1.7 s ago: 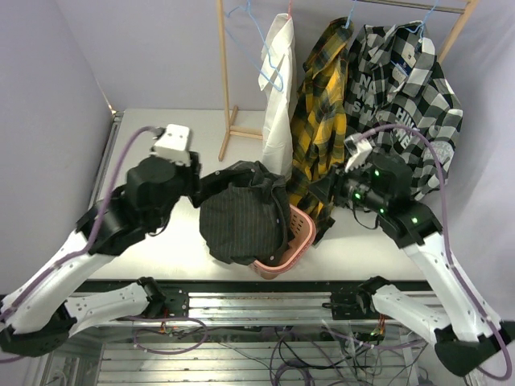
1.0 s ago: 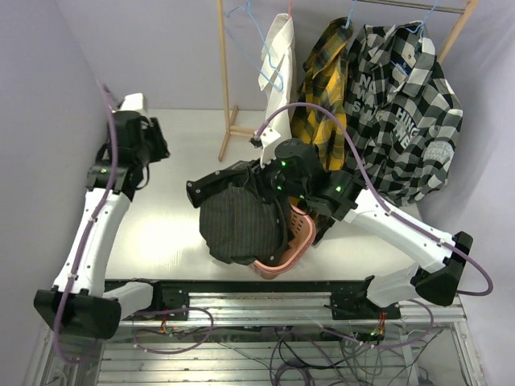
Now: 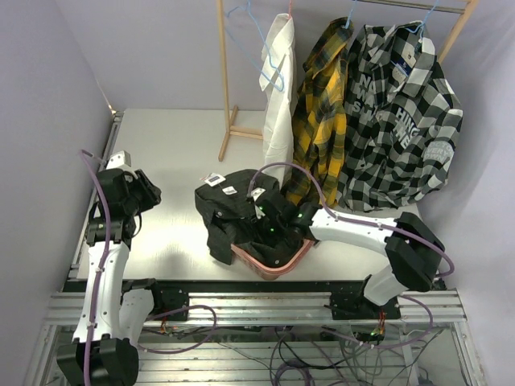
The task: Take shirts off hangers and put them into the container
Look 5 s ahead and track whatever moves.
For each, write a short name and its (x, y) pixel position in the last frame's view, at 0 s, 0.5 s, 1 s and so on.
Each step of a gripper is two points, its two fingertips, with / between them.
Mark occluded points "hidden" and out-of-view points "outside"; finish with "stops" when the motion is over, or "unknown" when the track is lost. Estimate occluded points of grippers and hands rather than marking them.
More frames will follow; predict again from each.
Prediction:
robot's right gripper: (258, 243)/(264, 239) (252, 234)/(261, 228) (237, 191)/(244, 186) (240, 214)/(246, 209) (253, 237)/(259, 232) (245, 228)/(259, 219) (210, 218)/(225, 203) (214, 226)/(226, 213) (215, 228)/(219, 222) (210, 229)/(216, 222) (206, 228)/(211, 221)

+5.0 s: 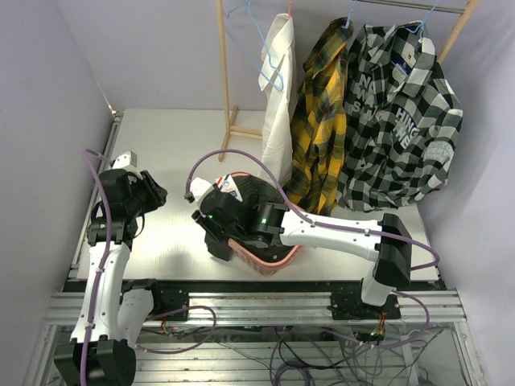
robot's left gripper: (157, 195)/(166, 192) (158, 195)/(166, 192) (158, 195)/(166, 192) (158, 195)/(166, 192) (158, 195)/(166, 192) (158, 195)/(167, 192) (158, 195)/(167, 192) (158, 195)/(167, 192) (183, 204)/(195, 198) (193, 205)/(200, 202) (151, 178)/(169, 174)
robot's right gripper: (206, 228)/(211, 221) (209, 228)/(212, 223) (207, 228)/(213, 221) (208, 226)/(211, 222) (215, 215)/(216, 213) (230, 194)/(231, 194) (252, 228)/(252, 228) (242, 224)/(248, 220) (241, 196)/(249, 190) (253, 199)/(261, 193) (218, 232)/(225, 222)

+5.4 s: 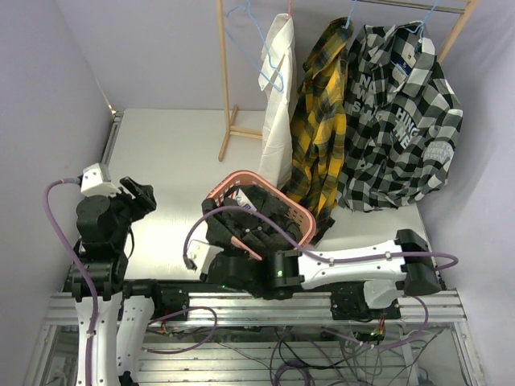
robot's right gripper: (218, 265)/(223, 251) (223, 268)/(221, 255) (225, 263)/(222, 252) (218, 246)/(218, 245) (208, 239)/(212, 227) (216, 272)/(218, 245) (212, 268)/(211, 244) (212, 255)/(212, 238) (214, 247)/(214, 244) (214, 243)/(215, 237) (218, 260)/(229, 240)

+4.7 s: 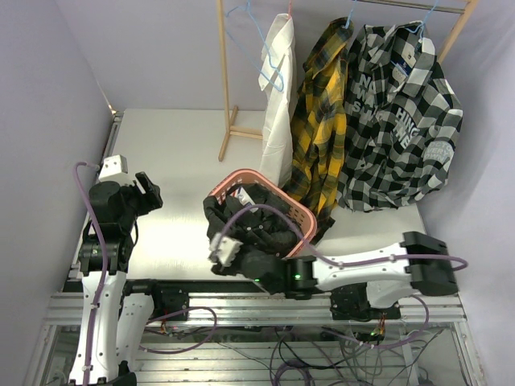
robot's right gripper: (218, 251)/(229, 232) (213, 257)/(225, 237) (202, 207)/(213, 195) (198, 222)/(204, 214) (205, 208)/(212, 201) (202, 209)/(211, 201) (206, 205)/(207, 204) (219, 184)/(219, 184) (265, 170)/(266, 170) (273, 212)/(277, 210) (250, 183)/(253, 181)

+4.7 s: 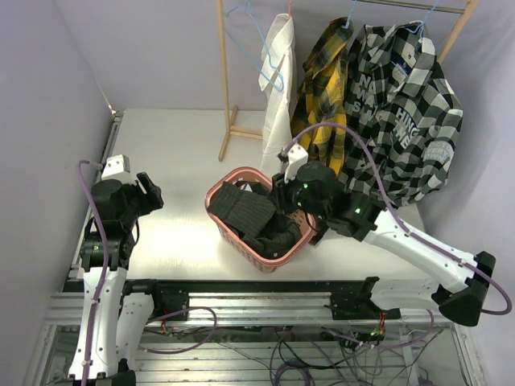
white shirt: (278, 100) (278, 100) (278, 100) (278, 100) (278, 100) (278, 100) (280, 99) (289, 102) (290, 101) (295, 96) (307, 109)
pink hanger: (285, 39) (285, 39) (285, 39) (285, 39) (285, 39) (285, 39) (287, 39) (295, 42) (298, 40) (304, 29) (323, 44)
robot's right gripper: (268, 195)/(275, 191) (236, 206)/(239, 203) (244, 232)/(247, 229) (242, 159)/(256, 152) (283, 43)/(306, 42) (287, 51)/(306, 50) (285, 66)/(295, 66) (305, 71)/(310, 71) (307, 67)/(308, 67) (317, 56)/(318, 56) (337, 77)/(338, 77)

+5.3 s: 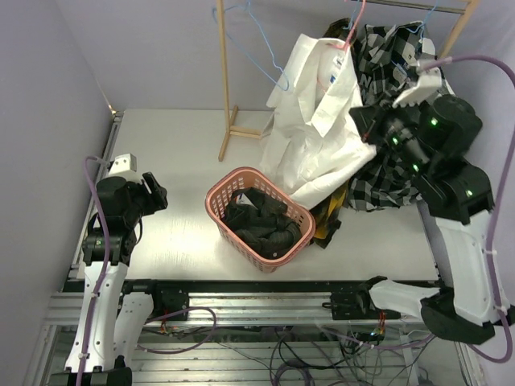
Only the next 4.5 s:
white shirt: (316, 125) (329, 167) (310, 167) (283, 163) (271, 161) (273, 170) (274, 179) (270, 165) (259, 153) (246, 146)
pink hanger: (336, 69) (340, 119) (301, 127) (268, 125) (255, 123) (253, 136) (250, 150) (241, 132) (231, 115) (226, 107)
robot's left gripper: (146, 194)/(165, 190) (147, 194)/(166, 190) (157, 187)/(178, 186) (157, 119)/(180, 128) (191, 96)/(217, 118) (198, 125)/(222, 147) (205, 134)/(211, 139) (200, 130)/(200, 130) (183, 119)/(183, 119) (176, 120)/(176, 120)
robot's right gripper: (353, 109)/(354, 109) (365, 159)/(366, 159) (342, 180)/(342, 180) (306, 146)/(306, 145) (299, 152)/(300, 151) (296, 163)/(297, 162) (297, 181)/(297, 180) (310, 143)/(324, 129) (294, 148)/(304, 137) (256, 159)/(269, 147)

